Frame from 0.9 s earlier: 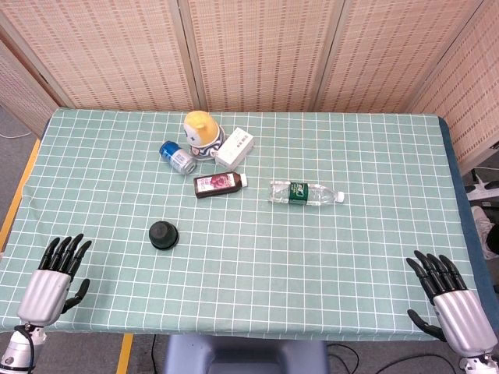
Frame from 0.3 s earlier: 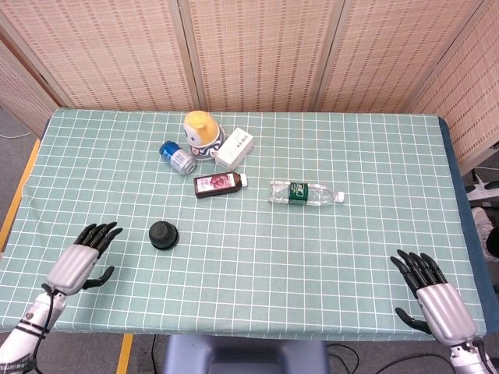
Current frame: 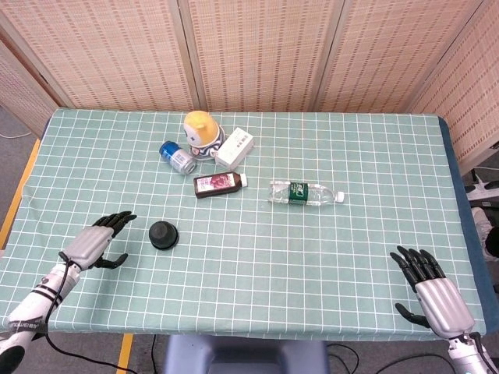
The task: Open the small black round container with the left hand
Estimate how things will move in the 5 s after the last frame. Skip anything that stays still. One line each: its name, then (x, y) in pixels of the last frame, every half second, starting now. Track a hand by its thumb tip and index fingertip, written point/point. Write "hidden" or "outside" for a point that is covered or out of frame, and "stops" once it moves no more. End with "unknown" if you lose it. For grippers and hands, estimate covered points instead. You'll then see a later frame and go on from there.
black dome-shaped container lid: (162, 234) (162, 234) (162, 234) (162, 234) (159, 235) (154, 234) (167, 215) (154, 188) (145, 200) (127, 218) (124, 229)
black round container base with dice: (165, 236) (165, 236) (165, 236) (164, 237) (161, 238) (157, 237) (173, 218) (165, 187) (156, 201) (131, 220) (127, 231)
left robot hand: (126, 255)/(136, 217) (152, 246)/(164, 208) (165, 253)/(179, 217) (160, 253)/(174, 219) (155, 253)/(168, 221) (151, 252)/(164, 220) (169, 234)/(177, 200) (150, 218)/(156, 196) (149, 214)/(148, 185) (126, 235)/(136, 202) (122, 248)/(132, 213)

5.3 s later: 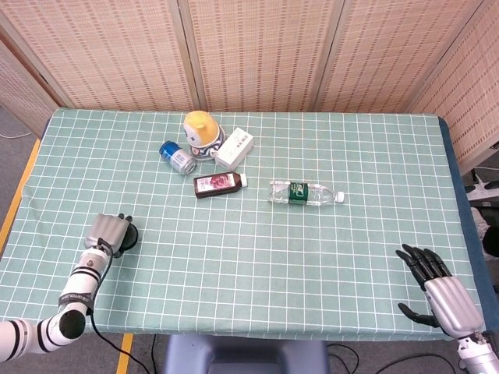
black dome-shaped container lid: (122, 235) (127, 236) (130, 239) (132, 237) (132, 237) (132, 237) (132, 237) (132, 236) (134, 233) (121, 229) (106, 225)
black round container base with dice: (125, 237) (130, 238) (133, 241) (134, 238) (134, 238) (134, 238) (134, 238) (135, 237) stops
left robot hand: (119, 255)/(130, 218) (124, 255)/(135, 220) (127, 258)/(142, 218) (126, 257)/(144, 215) (126, 257)/(143, 215) (127, 256)/(143, 214) (119, 258)/(137, 213) (122, 256)/(138, 217) (126, 252)/(139, 217) (113, 247)/(123, 212) (100, 242)/(105, 206)

